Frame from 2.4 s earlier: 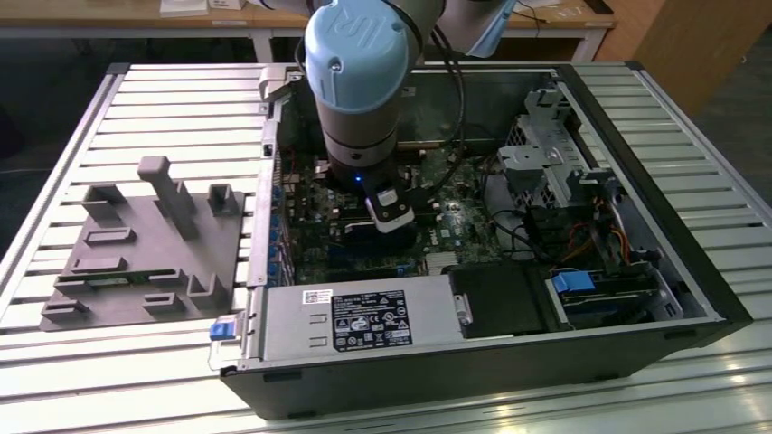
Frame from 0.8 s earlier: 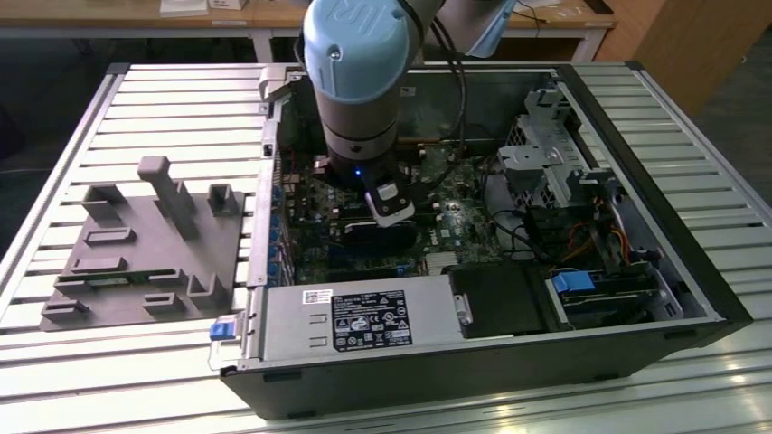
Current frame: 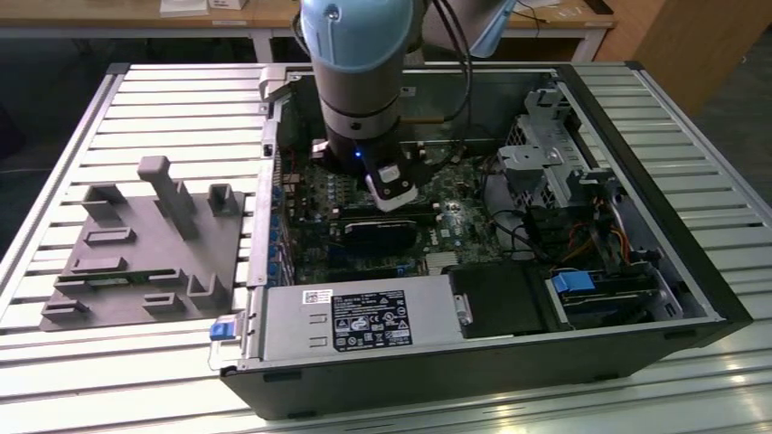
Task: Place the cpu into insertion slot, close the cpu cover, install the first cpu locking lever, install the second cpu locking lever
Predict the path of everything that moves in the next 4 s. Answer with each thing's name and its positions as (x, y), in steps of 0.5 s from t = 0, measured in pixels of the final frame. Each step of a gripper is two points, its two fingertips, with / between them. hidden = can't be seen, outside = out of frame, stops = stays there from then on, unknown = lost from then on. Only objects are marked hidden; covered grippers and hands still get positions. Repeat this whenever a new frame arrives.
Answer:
gripper: (366, 188)/(366, 188) (368, 188)/(368, 188) (376, 188)/(376, 188) (385, 190)/(385, 190) (391, 194)/(390, 194) (394, 192)/(394, 192) (395, 189)/(395, 189) (397, 183)/(397, 183) (398, 179)/(398, 179)

